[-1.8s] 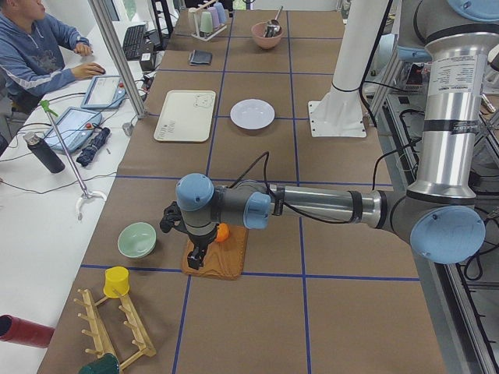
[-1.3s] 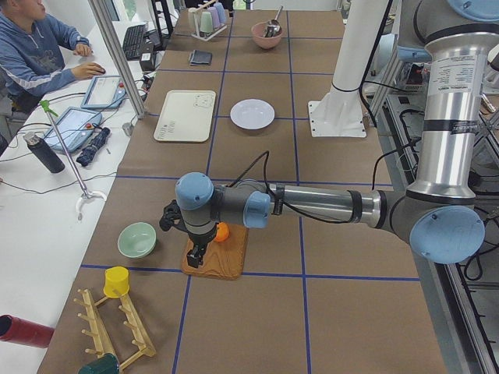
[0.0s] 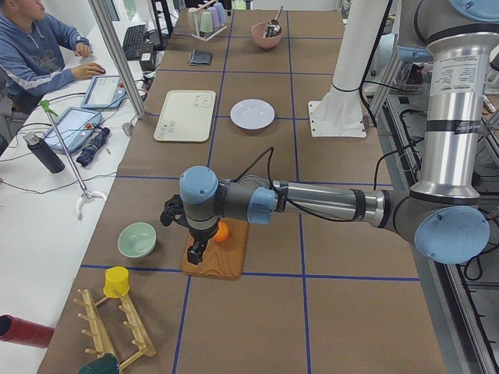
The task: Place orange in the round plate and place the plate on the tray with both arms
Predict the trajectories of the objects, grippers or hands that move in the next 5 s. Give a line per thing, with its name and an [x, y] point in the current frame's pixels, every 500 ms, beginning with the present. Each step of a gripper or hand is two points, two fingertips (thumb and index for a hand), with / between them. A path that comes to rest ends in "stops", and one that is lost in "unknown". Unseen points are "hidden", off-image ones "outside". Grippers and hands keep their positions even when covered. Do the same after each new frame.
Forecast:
orange fruit: [220, 231] [220, 231] [220, 231] [220, 231] [220, 231] [220, 231] [220, 231] [220, 231] [221, 225] [233, 169] [244, 119]
hand on the right: [80, 52]/[84, 55] [87, 47]/[92, 49] [94, 41]/[99, 42] [101, 36]/[107, 35] [117, 34]/[125, 33] [131, 34]/[140, 32] [131, 34]/[140, 32] [131, 34]/[140, 32] [130, 32]/[138, 30] [118, 19]/[124, 16] [104, 12]/[108, 8]
robot's left gripper: [200, 260]/[212, 235] [201, 262]/[212, 236] [205, 245]/[214, 221] [213, 235]/[220, 214] [212, 241]/[219, 221] [208, 237]/[214, 217] [211, 238]/[217, 218] [212, 240]/[219, 220] [215, 236]/[220, 220] [219, 182]/[220, 168] [245, 123]/[242, 111]
robot's right gripper: [228, 14]/[226, 7] [228, 16]/[226, 10] [229, 20]/[226, 15] [230, 23]/[228, 18] [231, 26]/[228, 22] [232, 30]/[229, 25] [233, 32]/[229, 27] [233, 34]/[230, 29] [233, 35]/[230, 30] [234, 36]/[231, 31] [235, 40]/[231, 36]

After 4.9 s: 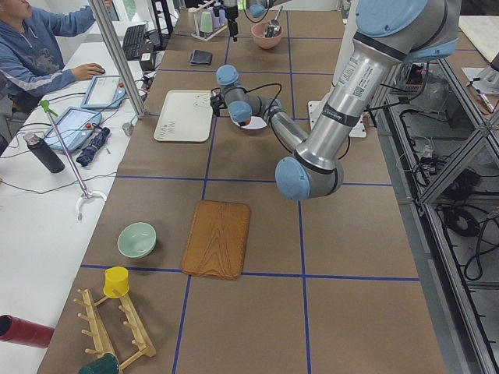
orange fruit: [243, 120] [249, 115] [255, 111] stops
hand on the right: [108, 8]/[111, 4] [80, 38]/[83, 38] [54, 67]/[55, 71] [75, 54]/[79, 56] [96, 41]/[102, 40] [122, 31]/[129, 29] [120, 33]/[125, 33] [110, 38]/[115, 40] [78, 51]/[82, 55] [47, 64]/[50, 71] [53, 67]/[55, 72]
robot's left gripper: [242, 126]/[239, 114] [254, 111]/[251, 101] [255, 116]/[252, 106] [253, 119]/[250, 106] [247, 119]/[243, 105] [237, 121]/[233, 105] [229, 130]/[225, 113] stops
robot's right gripper: [235, 40]/[231, 35] [235, 44]/[231, 39] [236, 45]/[232, 41] [237, 52]/[235, 48] [245, 66]/[244, 63] [244, 82]/[246, 81] [247, 90]/[251, 92] [252, 95]/[255, 98] [253, 98]/[256, 101] [254, 100]/[257, 103] [255, 103]/[256, 104]

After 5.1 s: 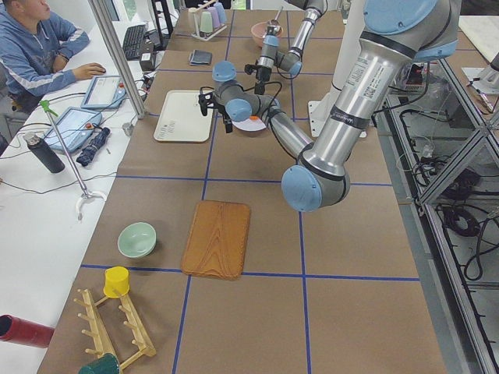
orange fruit: [253, 114] hidden hidden hidden [184, 101] [183, 107] [183, 114] stops
round white plate: [251, 115] [244, 115] [237, 113] [216, 105] [195, 99] [190, 104] [190, 111] stops
hand on the left: [99, 74]/[106, 71] [99, 74]/[106, 71] [99, 74]/[106, 71] [99, 74]/[106, 71] [99, 74]/[106, 71] [99, 74]/[106, 71] [96, 74]/[104, 71] [65, 73]/[72, 78] [45, 73]/[53, 82] stops
robot's left gripper: [228, 132]/[225, 116] [228, 133]/[225, 117] [228, 133]/[225, 117] [232, 135]/[228, 118] [236, 135]/[233, 117] [239, 137]/[236, 119] [238, 136]/[235, 118] [236, 135]/[233, 117] [228, 149]/[228, 130] [223, 189]/[228, 170] [218, 219]/[227, 198]
robot's right gripper: [255, 103]/[256, 103] [251, 99]/[251, 100] [237, 88]/[237, 88] [221, 80]/[222, 81] [203, 86]/[204, 86] [199, 98]/[200, 99] [204, 92]/[211, 98] [217, 78]/[227, 86] [219, 68]/[226, 69] [216, 50]/[216, 45] [220, 26]/[218, 19]

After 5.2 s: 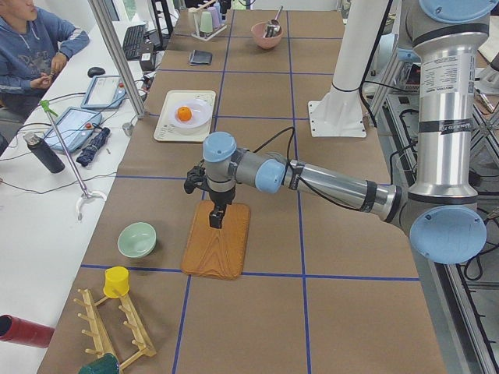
hand on the left: [46, 75]/[51, 81] [49, 74]/[53, 79] [53, 74]/[56, 77] [53, 74]/[56, 76] [50, 74]/[53, 78] [50, 73]/[55, 73] [51, 71]/[56, 72] [51, 68]/[55, 72] stops
hand on the right: [52, 66]/[51, 74] [50, 66]/[50, 73] [49, 65]/[48, 73] [46, 64]/[45, 72] [43, 63]/[41, 71] [43, 63]/[41, 71] [47, 63]/[46, 70] [53, 62]/[54, 68] [52, 62]/[53, 69] stops
robot's left gripper: [218, 226]/[228, 205] [217, 229]/[227, 207] [220, 231]/[228, 208] [218, 224]/[227, 201] [212, 217]/[220, 194] [210, 215]/[219, 191] [211, 214]/[219, 191] [210, 215]/[219, 191] [209, 213]/[218, 190] stops

